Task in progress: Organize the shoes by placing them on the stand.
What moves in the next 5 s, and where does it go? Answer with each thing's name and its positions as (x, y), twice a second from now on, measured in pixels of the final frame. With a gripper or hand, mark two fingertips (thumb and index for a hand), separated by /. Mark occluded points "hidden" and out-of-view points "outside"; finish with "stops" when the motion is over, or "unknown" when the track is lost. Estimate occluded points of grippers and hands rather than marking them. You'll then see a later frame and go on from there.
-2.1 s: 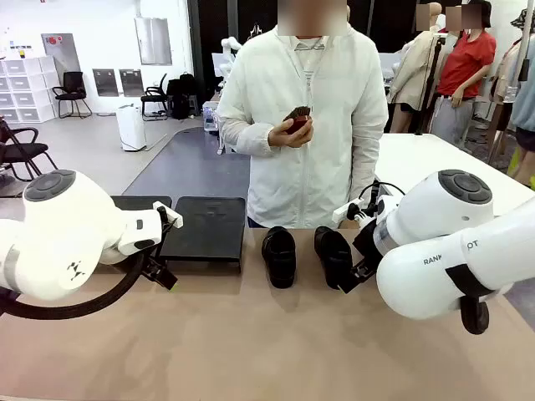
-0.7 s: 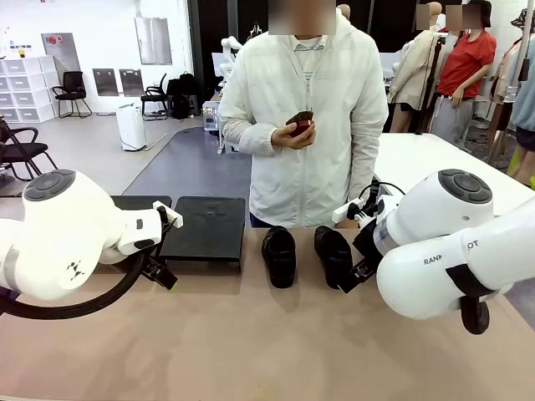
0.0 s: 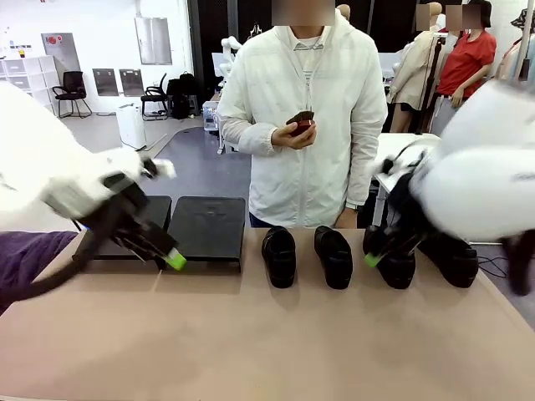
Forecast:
black leather shoe: (280, 256) (280, 256) (280, 256) (280, 256) (280, 256) (280, 250) (280, 220) (279, 189) (280, 178) (284, 178) (288, 178)
red-brown shoe brush: (299, 124) (299, 124) (298, 126) (293, 127) (284, 130) (277, 130) (269, 130) (261, 130) (258, 130) (268, 144) (278, 155)
hand on the left: (297, 124)/(314, 124) (297, 126)/(314, 124) (294, 127)/(311, 127) (288, 129)/(305, 130) (278, 131)/(295, 133) (269, 132)/(286, 134) (262, 132)/(278, 134) (254, 132)/(271, 134) (252, 132)/(268, 134) (264, 146)/(283, 143) (275, 156)/(296, 150)
hand on the right: (335, 229)/(342, 239) (332, 228)/(339, 238) (313, 211)/(311, 225) (299, 196)/(294, 227) (289, 233)/(296, 264) (289, 242)/(297, 266) (290, 209)/(296, 235) (291, 177)/(295, 204) (291, 165)/(295, 194) (297, 165)/(299, 194) (303, 166)/(304, 195)
robot's left gripper: (180, 267)/(152, 258) (47, 219)/(22, 216) (82, 229)/(58, 222) stops
robot's right gripper: (401, 254)/(367, 266) (518, 188)/(470, 190) (493, 197)/(447, 202) (494, 197)/(448, 202) (494, 197)/(448, 202) (481, 203)/(438, 216) (470, 210)/(429, 221) (469, 217)/(429, 227) (435, 249)/(401, 254) (426, 255)/(393, 256) (421, 247)/(390, 243)

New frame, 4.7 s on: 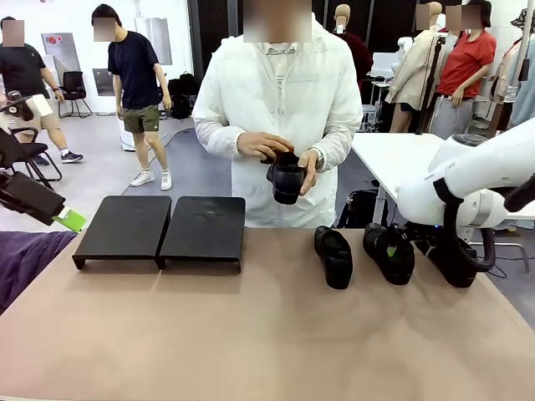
black leather shoe: (286, 177) (289, 179) (292, 178) (292, 176) (291, 174) (291, 172) (288, 172) (287, 194) (285, 216) (283, 254) (283, 258)
black leather shoe: (390, 253) (390, 253) (390, 253) (390, 253) (389, 252) (392, 232) (483, 255) (474, 259) (464, 263) (497, 267) (533, 264)
red-brown shoe brush: (274, 154) (280, 155) (282, 154) (282, 153) (277, 154) (255, 142) (258, 136) (267, 137) (276, 137) (281, 140) (287, 140)
hand on the left: (272, 155)/(293, 149) (277, 156)/(298, 150) (279, 155)/(299, 148) (279, 153)/(298, 147) (274, 154)/(294, 148) (249, 136)/(259, 149) (253, 131)/(264, 141) (263, 131)/(273, 141) (272, 130)/(282, 141) (280, 132)/(287, 145) (285, 133)/(293, 146)
hand on the right: (301, 165)/(302, 194) (304, 167)/(305, 197) (306, 166)/(307, 195) (307, 164)/(308, 193) (305, 160)/(308, 190) (305, 158)/(309, 187) (303, 157)/(306, 188) (301, 181)/(304, 210) (298, 205)/(302, 232) (294, 247)/(299, 273) (296, 239)/(304, 262)
robot's right gripper: (423, 254)/(390, 253) (426, 246)/(394, 242) (425, 256)/(393, 252) (416, 256)/(396, 254) (406, 251)/(402, 251) (410, 230)/(409, 230) (505, 245)/(503, 245) (521, 260)/(519, 260) (496, 259)/(494, 259) (519, 263)/(516, 263) outside

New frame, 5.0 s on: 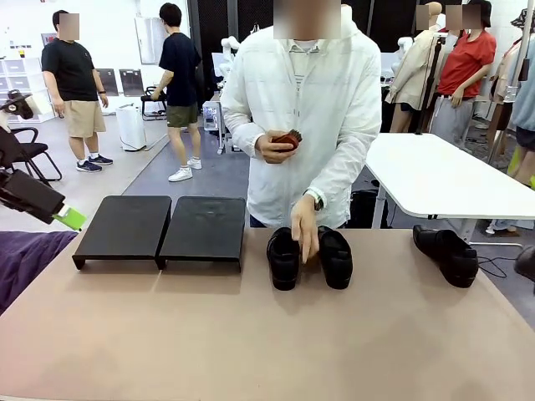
black leather shoe: (533, 264) (451, 262) (271, 309) (224, 341) (227, 338) (229, 335) stops
red-brown shoe brush: (287, 140) (293, 141) (288, 141) (272, 143) (274, 144) (277, 145) (280, 145) (293, 145) (296, 147) stops
hand on the left: (285, 133)/(293, 146) (293, 134)/(301, 146) (288, 134)/(297, 145) (271, 136)/(280, 146) (274, 137)/(283, 147) (276, 138)/(286, 148) (279, 139)/(288, 150) (292, 139)/(301, 150) (295, 140)/(303, 152) stops
hand on the right: (296, 239)/(304, 262) (308, 193)/(301, 204) outside outside outside outside outside (322, 200)/(317, 216) (347, 206)/(348, 226) (342, 232)/(354, 257) (344, 247)/(355, 268)
robot's right gripper: outside (470, 262)/(468, 261) (290, 304)/(288, 303) (242, 336)/(240, 335) (248, 329)/(245, 328) (251, 330)/(228, 326) (316, 294)/(272, 285) (505, 278)/(458, 268) outside/(508, 230) outside/(500, 236) outside/(502, 236)

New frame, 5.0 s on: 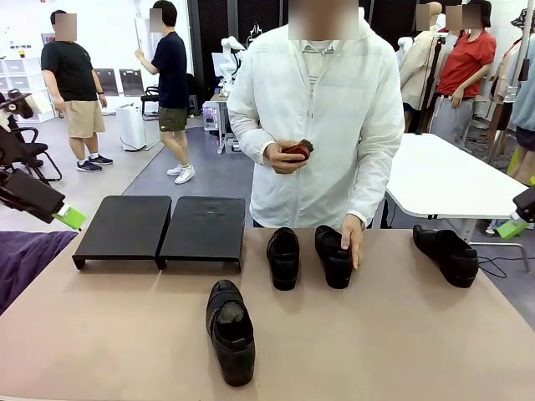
black leather shoe: (334, 256) (325, 215) (315, 180) (309, 176) (308, 174) (312, 174) (321, 175) (329, 177) (333, 177) stops
black leather shoe: (232, 333) (232, 333) (232, 333) (232, 333) (232, 333) (232, 333) (232, 333) (232, 333) (232, 333) (232, 333) (221, 315)
red-brown shoe brush: (298, 150) (291, 147) (284, 144) (277, 143) (277, 141) (282, 139) (296, 139) (313, 143) (316, 145) stops
hand on the left: (297, 143)/(304, 156) (290, 141)/(299, 153) (283, 138)/(294, 149) (275, 137)/(286, 148) (275, 135)/(285, 146) (280, 133)/(289, 143) (293, 138)/(306, 137) (308, 147)/(328, 137) (311, 148)/(333, 141) stops
hand on the right: (344, 247)/(355, 268) (335, 203)/(346, 227) (326, 167)/(337, 194) (320, 162)/(329, 189) (320, 160)/(329, 188) (324, 160)/(333, 188) (333, 161)/(342, 190) (343, 163)/(351, 192) (347, 163)/(355, 192) stops
robot's left gripper: (79, 224)/(55, 217) (196, 237)/(154, 240) (304, 237)/(254, 245) (267, 236)/(220, 250) (227, 259)/(183, 281) (284, 298)/(240, 312) (278, 327)/(233, 336) (272, 327)/(230, 335) (269, 328)/(236, 335) (255, 329)/(242, 331) (250, 317)/(248, 317)

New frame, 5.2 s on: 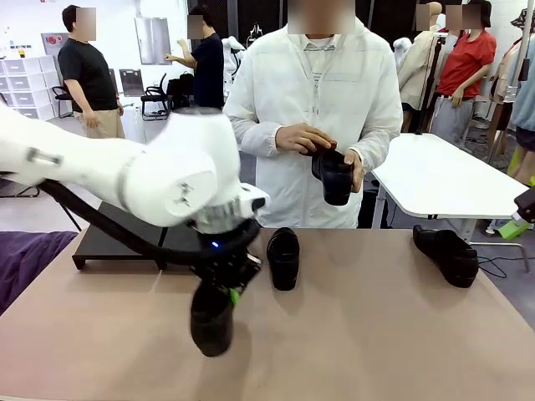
black leather shoe: (214, 304) (196, 283) (177, 262) (159, 241) (159, 226) (162, 223) (163, 219) (163, 203) (171, 207) (180, 215) (186, 219)
robot's left gripper: (236, 301)/(234, 301) (161, 266)/(159, 266) (176, 275)/(174, 275) (170, 245)/(169, 245) (168, 228)/(167, 227) (169, 231)/(167, 230) (172, 223)/(170, 223) (171, 202)/(169, 202) (184, 213)/(182, 213) (191, 212)/(183, 211) (194, 201)/(170, 197)

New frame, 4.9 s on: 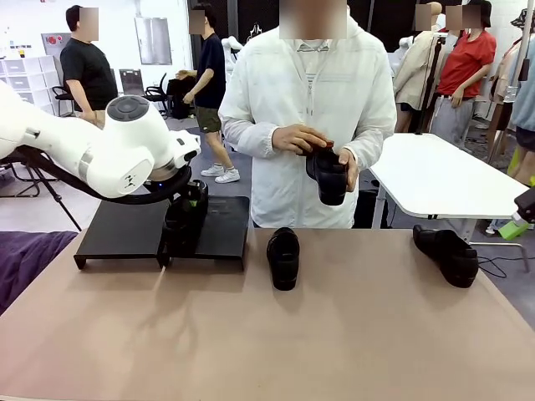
robot's left gripper: (193, 203)/(173, 201) (208, 207)/(175, 203) (126, 256)/(91, 265) (48, 230)/(21, 260) (70, 238)/(40, 262) stops
robot's right gripper: outside/(503, 237) outside/(503, 237) outside/(503, 237) outside/(504, 237) outside/(504, 237) outside/(504, 237) (509, 246)/(466, 228) (465, 239)/(428, 232) (462, 239)/(426, 233) (453, 238)/(421, 234) (450, 247)/(418, 243)

